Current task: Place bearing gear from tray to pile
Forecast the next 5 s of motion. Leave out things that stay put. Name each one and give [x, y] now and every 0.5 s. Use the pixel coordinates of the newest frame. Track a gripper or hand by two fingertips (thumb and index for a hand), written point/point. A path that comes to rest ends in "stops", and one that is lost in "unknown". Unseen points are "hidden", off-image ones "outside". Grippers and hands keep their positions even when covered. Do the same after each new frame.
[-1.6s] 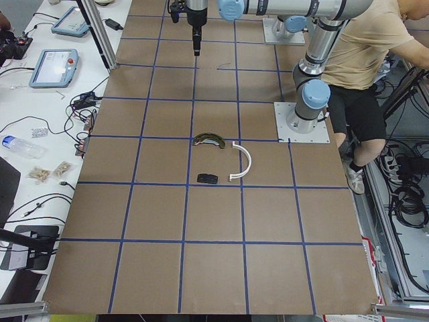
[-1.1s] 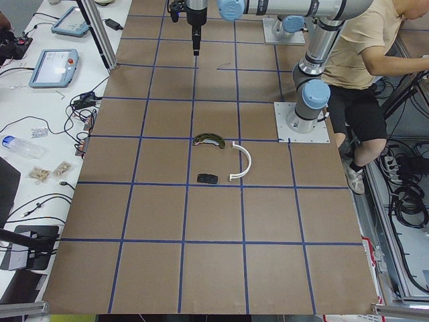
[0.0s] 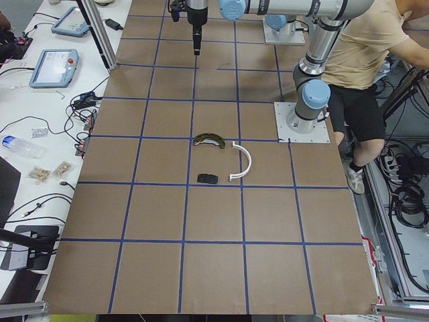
hand on the left: outside outside [426, 78]/[425, 89] [409, 82]/[409, 90] [403, 83]/[402, 91] [401, 84]/[398, 93] [404, 83]/[401, 92] [407, 83]/[403, 92] [407, 81]/[404, 90] [409, 77]/[407, 86] [419, 67]/[418, 77]

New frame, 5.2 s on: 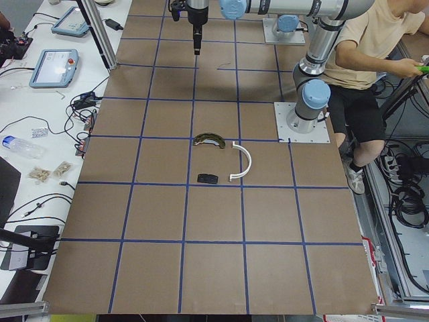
robot's left gripper: [197, 55]/[197, 42] [197, 55]/[197, 42] [197, 55]/[197, 42] [197, 55]/[197, 42] [196, 57]/[197, 44] [193, 67]/[192, 55] [193, 80]/[192, 69] [200, 88]/[200, 77] [200, 89]/[201, 78] [199, 88]/[199, 83] [196, 86]/[196, 83]
robot's right gripper: outside [192, 30]/[193, 27] [198, 64]/[198, 61] [202, 74]/[203, 71] [197, 62]/[198, 52] [192, 22]/[193, 13] outside outside outside outside outside

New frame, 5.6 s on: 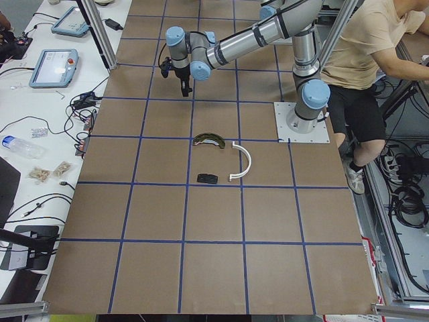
small black bearing gear: [186, 95] [187, 127] [192, 143] [198, 150] [204, 157] stops
hand on the left: outside [428, 76]/[427, 88] [426, 75]/[425, 86] [422, 73]/[421, 83] [419, 71]/[417, 81] [394, 79]/[391, 87] [367, 87]/[363, 94] [361, 88]/[356, 94] [361, 87]/[356, 93] stops
hand on the right: outside outside outside outside outside outside [369, 60]/[368, 66] [371, 69]/[371, 75] [373, 80]/[374, 85] [375, 90]/[377, 95] [375, 85]/[376, 90]
robot's left gripper: [188, 95]/[188, 92] [190, 126]/[190, 123] [196, 151]/[196, 147] [197, 156]/[197, 151] [195, 157]/[196, 142] [187, 132]/[188, 118] [188, 112]/[187, 100] [188, 111]/[187, 98] [190, 108]/[188, 96] [190, 106]/[189, 93] [188, 99]/[188, 87]
robot's right gripper: outside outside outside outside outside [199, 9]/[199, 7] [202, 36]/[202, 34] [204, 58]/[204, 55] [205, 69]/[205, 67] [202, 71]/[203, 65] [196, 45]/[196, 35]

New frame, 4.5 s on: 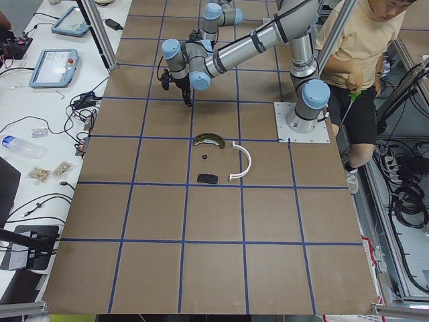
small black bearing gear: hidden hidden [204, 74] [204, 74] [204, 74] [204, 74] [202, 76] [194, 82] [189, 99] [189, 130] [194, 148]
hand on the left: [361, 86]/[356, 92] [358, 86]/[353, 92] [355, 89]/[350, 95] [353, 119]/[347, 123] [350, 119]/[344, 123] stops
hand on the right: [375, 90]/[377, 95] [375, 85]/[376, 90] [374, 81]/[375, 86] [375, 81]/[376, 86] [360, 84]/[359, 91] [345, 87]/[342, 96] [334, 89]/[330, 100] [334, 91]/[330, 101] stops
robot's left gripper: [190, 106]/[189, 94] [188, 100]/[188, 88] [193, 85]/[193, 74] [199, 77]/[199, 67] [204, 78]/[204, 68] [204, 80]/[203, 70] [204, 78]/[203, 75] [196, 79]/[195, 75] [190, 102]/[190, 98] [193, 132]/[194, 128] [198, 148]/[199, 143]
robot's right gripper: [203, 71]/[203, 66] [196, 47]/[196, 37] [192, 9]/[192, 0] outside outside stops

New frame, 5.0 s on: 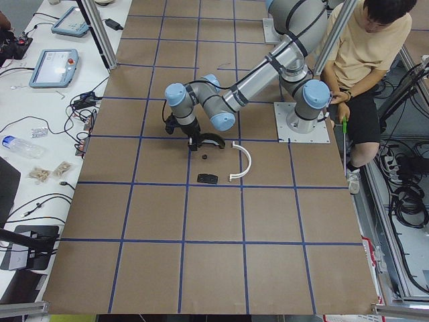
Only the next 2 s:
small black bearing gear: [194, 149] [202, 161] [205, 163] stops
robot's left gripper: [199, 149]/[199, 144] [207, 160]/[208, 155] [204, 164]/[204, 158] [201, 165]/[203, 152] [190, 136]/[195, 121]

